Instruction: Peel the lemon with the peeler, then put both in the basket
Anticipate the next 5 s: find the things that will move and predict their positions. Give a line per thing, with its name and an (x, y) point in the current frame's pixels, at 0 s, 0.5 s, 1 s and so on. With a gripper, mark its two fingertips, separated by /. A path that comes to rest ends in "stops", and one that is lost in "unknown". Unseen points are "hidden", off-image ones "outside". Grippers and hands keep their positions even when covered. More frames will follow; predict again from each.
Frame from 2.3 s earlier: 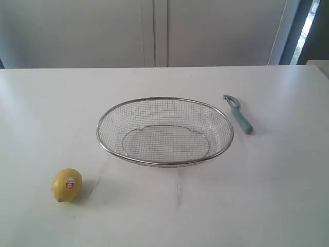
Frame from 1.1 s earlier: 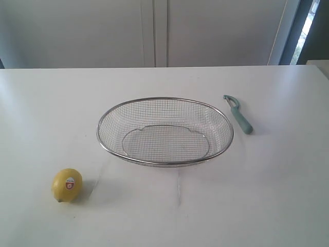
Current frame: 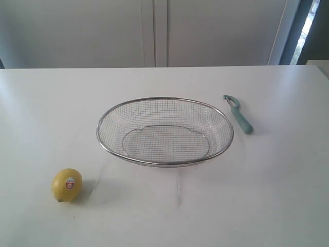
robot's right gripper: outside outside outside outside (279, 82)/(279, 82) (262, 96)/(262, 96) (240, 107)/(249, 104) (233, 113)/(251, 108) (233, 111)/(250, 106) (232, 123)/(249, 118) (233, 123)/(247, 119)

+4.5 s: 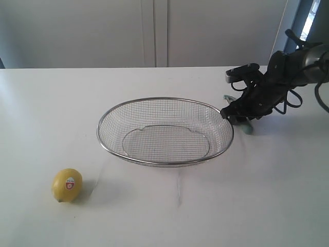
teal peeler: (239, 115) (239, 115) (259, 89) (278, 64) (290, 43) (279, 36) (255, 40) (238, 49) (235, 52) (237, 51) (240, 52)
robot's right gripper: (232, 123)/(249, 118) (233, 123)/(247, 119) (241, 114)/(250, 111) (269, 65)/(281, 62) (288, 49)/(303, 46) (274, 49)/(288, 48) (246, 53)/(257, 50) (229, 62)/(239, 61) (231, 62)/(241, 62) stops

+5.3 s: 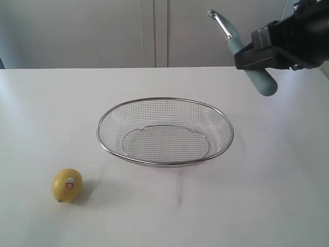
yellow lemon: (67, 185) (67, 185) (67, 185) (67, 185) (67, 185) (67, 185) (67, 185) (67, 185) (68, 185) (72, 185) (75, 179)
teal peeler: (244, 54) (255, 71) (253, 74) (253, 74) (253, 73) (252, 73) stops
robot's left gripper: outside outside outside outside (41, 169)/(52, 172) (41, 169)/(76, 167) (45, 179)/(80, 175) (51, 187)/(85, 182) (55, 187)/(86, 181) (62, 186)/(92, 184) (64, 192)/(93, 193)
robot's right gripper: (240, 64)/(251, 64) (248, 79)/(260, 79) (247, 81)/(259, 82) (247, 81)/(259, 82) (246, 81)/(258, 82) (244, 80)/(256, 81) stops

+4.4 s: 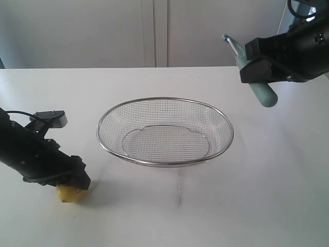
yellow lemon: (71, 186) (74, 180) (77, 173) (75, 126) (78, 65) (102, 86) (111, 97) (114, 105) stops
teal peeler: (250, 72) (250, 72) (250, 72) (240, 82) (189, 136) (161, 141) (149, 143) (149, 147) (152, 140) (157, 128) (169, 100)
robot's left gripper: (59, 187)/(90, 184) (64, 191)/(93, 191) (65, 190)/(92, 190) (64, 120)/(84, 138) (81, 55)/(101, 85) (109, 86)/(125, 104) (113, 96)/(129, 109) (115, 107)/(131, 116) stops
robot's right gripper: (244, 79)/(255, 80) (244, 79)/(255, 80) (244, 79)/(255, 80) (244, 83)/(255, 84) (184, 142)/(192, 143) (151, 151)/(160, 153) (143, 150)/(152, 151) (144, 155)/(153, 155) (146, 150)/(155, 150) (152, 137)/(161, 137) (165, 111)/(176, 109)

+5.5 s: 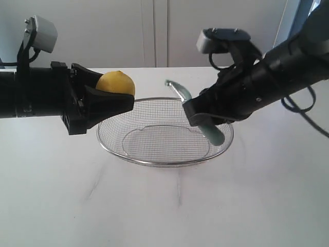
yellow lemon: (115, 89) (116, 95) (118, 101) (119, 107) (119, 107) (120, 107) (116, 95) (114, 88) (116, 94) (120, 101) (121, 108)
teal peeler: (196, 113) (183, 125) (170, 136) (157, 148) (159, 132) (187, 85) (230, 86) (195, 127) (171, 135) (164, 140) (163, 136)
robot's left gripper: (119, 90)/(133, 103) (118, 90)/(132, 104) (120, 107)/(135, 118) (121, 109)/(135, 120) (122, 109)/(136, 120) (122, 109)/(136, 120) (120, 93)/(134, 106) (118, 87)/(132, 101) (121, 96)/(135, 109) (124, 103)/(137, 115) (125, 110)/(138, 122)
robot's right gripper: (190, 124)/(201, 121) (166, 153)/(177, 152) (160, 155)/(171, 154) (153, 155)/(164, 155) (154, 139)/(165, 139) (183, 98)/(195, 94) (228, 96)/(242, 91) (184, 137)/(196, 135) (166, 142)/(177, 141) (158, 147)/(169, 146) (158, 145)/(169, 144)

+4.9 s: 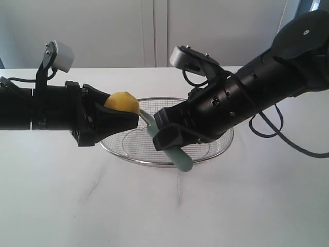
yellow lemon: (121, 108) (122, 108) (121, 103) (116, 84) (110, 84) (111, 93) (113, 98) stops
teal peeler: (163, 139) (166, 123) (188, 98) (226, 102) (169, 133) (153, 139) (150, 138) (152, 128) (153, 119) (157, 108) (173, 89)
robot's left gripper: (125, 110)/(138, 121) (125, 110)/(138, 122) (125, 110)/(138, 122) (121, 77)/(132, 98) (115, 78)/(129, 99) (114, 89)/(129, 107) (118, 97)/(131, 115) stops
robot's right gripper: (158, 146)/(169, 145) (159, 132)/(171, 131) (183, 98)/(195, 93) (220, 119)/(233, 115) (154, 144)/(165, 143) (150, 146)/(161, 146) (144, 146)/(155, 146) (147, 135)/(157, 135) (148, 129)/(159, 129) (153, 118)/(164, 117) (162, 102)/(173, 99)

